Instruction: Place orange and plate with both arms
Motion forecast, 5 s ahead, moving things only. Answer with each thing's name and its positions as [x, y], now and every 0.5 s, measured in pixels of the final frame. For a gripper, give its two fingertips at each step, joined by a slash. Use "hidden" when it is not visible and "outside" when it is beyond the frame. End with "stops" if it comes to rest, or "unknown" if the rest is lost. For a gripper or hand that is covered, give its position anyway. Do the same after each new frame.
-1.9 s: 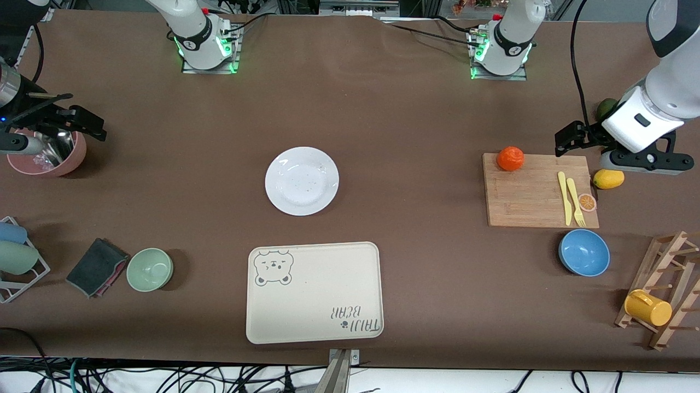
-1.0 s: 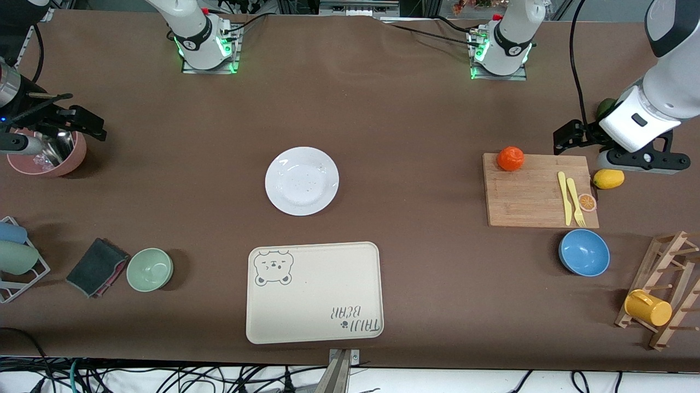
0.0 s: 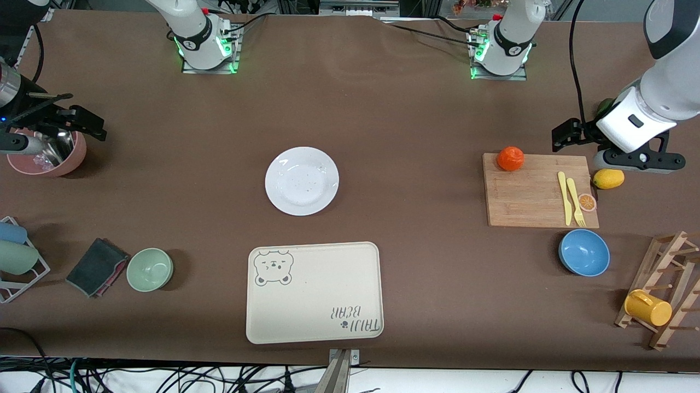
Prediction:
robot's left gripper: [555, 147]/[597, 151] [552, 145]/[594, 149] [538, 133]/[576, 136] [518, 138]/[553, 142] [500, 142]/[531, 147] [497, 153]/[527, 161] [496, 152]/[525, 160] [499, 152]/[527, 161] [496, 154]/[523, 163] [496, 156]/[518, 163] [499, 168]/[525, 175]

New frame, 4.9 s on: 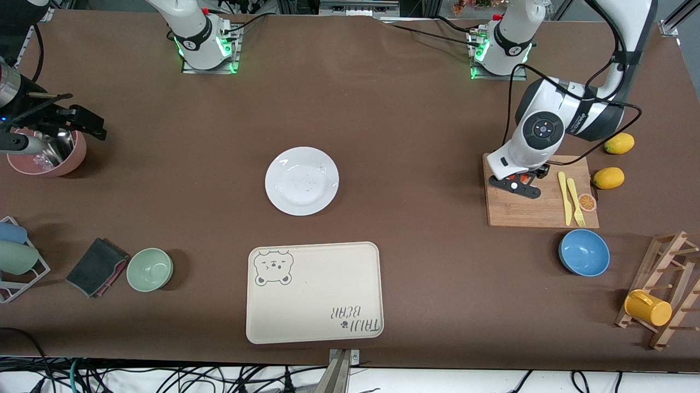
orange: [512, 168] [472, 178] hidden hidden hidden [292, 189] stops
robot's left gripper: [502, 166]/[527, 174] [457, 176]/[482, 181] [376, 179]/[401, 174] [319, 184]/[340, 174] [307, 172]/[327, 162] [303, 179]/[328, 166] [329, 170]/[358, 155] [369, 180]/[398, 161] [427, 203]/[456, 182] [454, 193]/[488, 179] [524, 176]/[564, 179]
robot's right gripper: [59, 133]/[102, 136] [59, 133]/[102, 136] [59, 133]/[102, 136] [59, 132]/[102, 135] [59, 132]/[103, 135] [59, 132]/[103, 135] [60, 133]/[103, 135] [88, 151]/[127, 143] [158, 166]/[185, 158] [211, 171]/[233, 167] [233, 168]/[254, 167]

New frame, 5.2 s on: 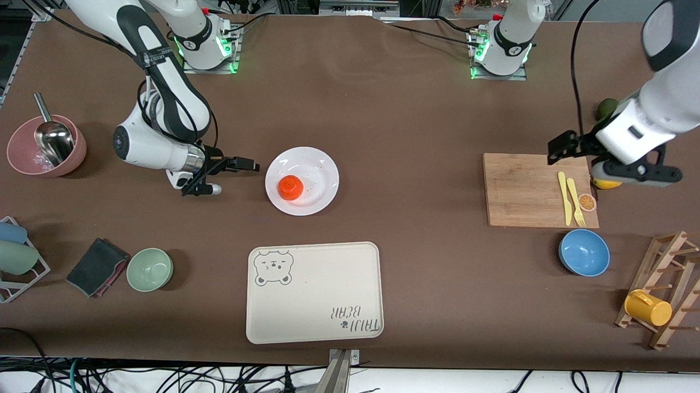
orange: [290, 188] [290, 188] [290, 188] [289, 190] [286, 197] [283, 205] [272, 219] [273, 247] [275, 279] [284, 292] [287, 296]
white plate: [302, 180] [302, 180] [302, 180] [301, 182] [299, 190] [296, 198] [283, 212] [279, 238] [283, 269] [293, 284] [295, 288]
robot's left gripper: [551, 160]/[592, 165] [588, 137]/[630, 138] [586, 139]/[628, 140] [569, 138]/[611, 142] [579, 138]/[621, 141] [579, 131]/[622, 135] [585, 123]/[630, 127] [578, 129]/[622, 133] stops
robot's right gripper: [237, 169]/[257, 168] [247, 172]/[267, 172] [256, 178]/[273, 177] [265, 180]/[271, 179] [268, 183]/[270, 182] [260, 192]/[261, 192] [247, 201]/[247, 201] [243, 227]/[244, 227] [249, 256]/[250, 256] [265, 270]/[265, 270] [261, 270]/[264, 272]

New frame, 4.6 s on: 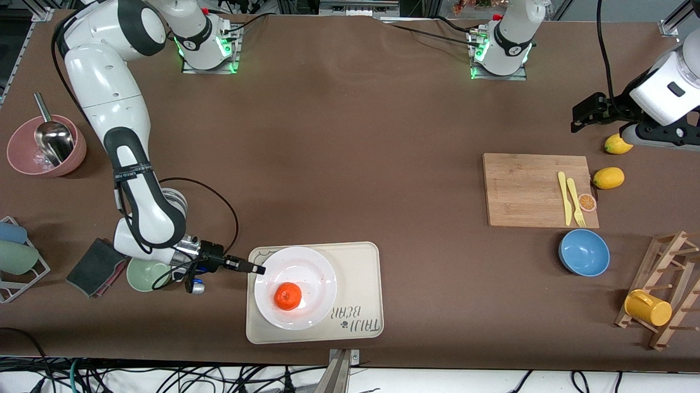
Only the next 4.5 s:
robot's right gripper: [264, 270]/[265, 270] [257, 272]/[262, 274] [235, 274]/[244, 275] [177, 240]/[193, 233] [138, 208]/[163, 197] [136, 184]/[171, 178] [98, 148]/[139, 146] [66, 123]/[107, 124] stops

